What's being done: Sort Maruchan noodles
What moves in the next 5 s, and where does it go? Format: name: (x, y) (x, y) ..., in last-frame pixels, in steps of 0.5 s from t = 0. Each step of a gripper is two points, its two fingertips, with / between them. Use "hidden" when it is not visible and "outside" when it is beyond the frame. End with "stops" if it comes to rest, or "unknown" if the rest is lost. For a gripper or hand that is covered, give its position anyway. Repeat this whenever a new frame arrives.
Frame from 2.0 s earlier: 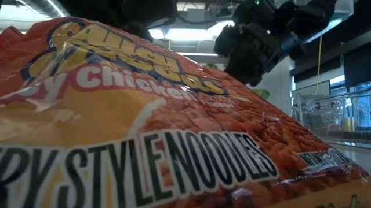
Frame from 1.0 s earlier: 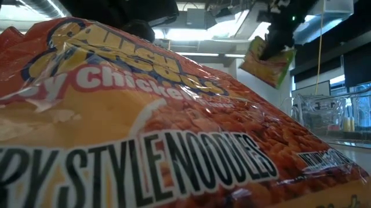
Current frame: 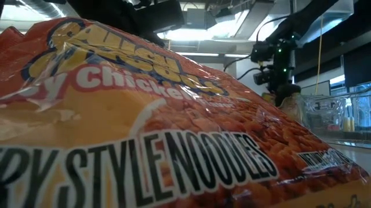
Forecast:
green and yellow ramen packet: (279, 111) (277, 116) (277, 117) (277, 120) stops
robot's left gripper: (176, 101)/(180, 107) (177, 101)/(181, 106) (177, 101)/(180, 106) (177, 102)/(180, 107) (177, 102)/(180, 107) (177, 102)/(180, 107) (177, 101)/(181, 106) (177, 101)/(181, 106) (177, 101)/(181, 106) (181, 98)/(186, 103) (165, 73)/(172, 73)
robot's right gripper: (277, 109)/(274, 107) (271, 115)/(270, 113) (269, 115)/(268, 112) (272, 113)/(270, 107) (273, 112)/(272, 106) (286, 117)/(287, 113) (283, 120)/(283, 117) (278, 117)/(279, 114) (275, 93)/(277, 90) (262, 78)/(264, 77) (233, 62)/(232, 63)

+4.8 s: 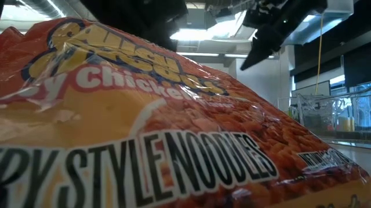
robot's left gripper: (182, 87)/(188, 90) (114, 73)/(127, 71) (53, 85)/(71, 94) (6, 107)/(18, 121) (80, 121)/(82, 125) (147, 120)/(147, 122) (130, 101)/(132, 100) (116, 129)/(120, 131) (115, 131)/(118, 134) (123, 126)/(126, 128) (124, 125)/(128, 127)
robot's right gripper: (241, 68)/(241, 68) (232, 58)/(230, 60) (232, 79)/(229, 79) (231, 78)/(228, 78) (231, 78)/(228, 78) (228, 69)/(224, 72) (197, 80)/(198, 92) (167, 108)/(174, 125) (162, 90)/(167, 117) (161, 109)/(172, 131) (150, 118)/(161, 139)

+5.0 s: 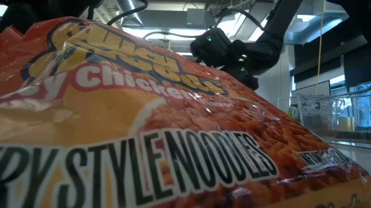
green and yellow ramen packet: hidden hidden hidden hidden hidden hidden (208, 69) (240, 78) (272, 87) (280, 102) (282, 114)
robot's left gripper: (124, 125)/(128, 127) (125, 124)/(129, 126) (126, 123)/(131, 124) (122, 122)/(119, 121) (126, 96)/(123, 89) (126, 96)/(123, 89) (126, 96)/(123, 89) (129, 93)/(128, 87) stops
robot's right gripper: (150, 118)/(161, 139) (141, 109)/(153, 132) (137, 111)/(147, 134) (141, 116)/(145, 126) (154, 84)/(155, 91) (162, 84)/(162, 85) (201, 58)/(200, 59) (245, 55)/(245, 55) (271, 78)/(270, 78) (274, 100)/(274, 100) (273, 113)/(273, 112)

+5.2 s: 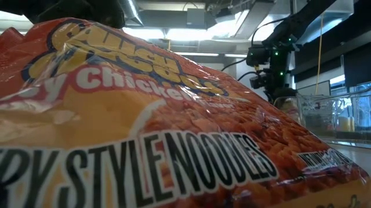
robot's left gripper: (130, 93)/(128, 86) (130, 93)/(128, 86) (131, 92)/(129, 85) (150, 72)/(152, 59) (157, 57)/(163, 41) (6, 48)/(23, 4) outside outside (5, 120)/outside (93, 115)/(90, 120) (27, 104)/(41, 107)
robot's right gripper: (273, 112)/(272, 111) (276, 112)/(272, 108) (278, 111)/(274, 105) (266, 87)/(265, 85) (252, 45)/(235, 53) (240, 58)/(224, 66) (235, 74)/(223, 83) (234, 75)/(221, 82) (212, 71)/(208, 77) (196, 77)/(198, 90) (186, 89)/(189, 103)

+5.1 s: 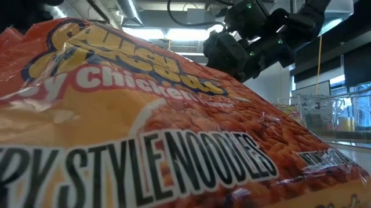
green and yellow ramen packet: hidden hidden hidden hidden hidden hidden hidden hidden hidden (232, 74) (268, 66)
robot's left gripper: (18, 111)/(33, 115) (77, 119)/(80, 122) (100, 125)/(105, 128) (104, 122)/(108, 125) (107, 128)/(112, 132) (111, 131)/(116, 136) (115, 123)/(122, 126) (108, 98)/(112, 93) (107, 96)/(110, 91) (106, 96)/(108, 91) (108, 95)/(110, 90)
robot's right gripper: (185, 91)/(188, 104) (183, 88)/(187, 104) (180, 92)/(187, 114) (151, 117)/(163, 141) (139, 115)/(152, 139) (128, 110)/(139, 138) (132, 120)/(137, 131) (136, 116)/(137, 122) (167, 96)/(167, 98) (221, 60)/(221, 62) (265, 59)/(264, 59)

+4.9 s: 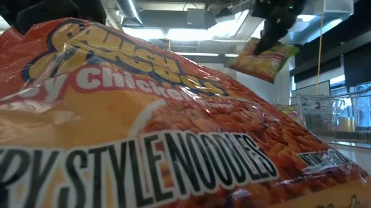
green and yellow ramen packet: (261, 60) (287, 84) (291, 107) (292, 114) (292, 116) stops
robot's left gripper: (108, 95)/(110, 90) (111, 96)/(115, 91) (111, 96)/(114, 92) (111, 96)/(114, 92) (112, 95)/(114, 91) (116, 97)/(122, 93) (136, 63)/(146, 58) (108, 71)/(118, 72) (82, 86)/(92, 93) (89, 98)/(97, 101) (101, 119)/(107, 119)
robot's right gripper: (254, 53)/(254, 54) (279, 82)/(278, 81) (282, 108)/(280, 107) (285, 118)/(280, 115) (284, 110)/(279, 105) (281, 76)/(279, 73) (264, 53)/(254, 58) (299, 37)/(275, 47) (283, 55)/(264, 59) (281, 74)/(263, 74) (281, 74)/(264, 74)

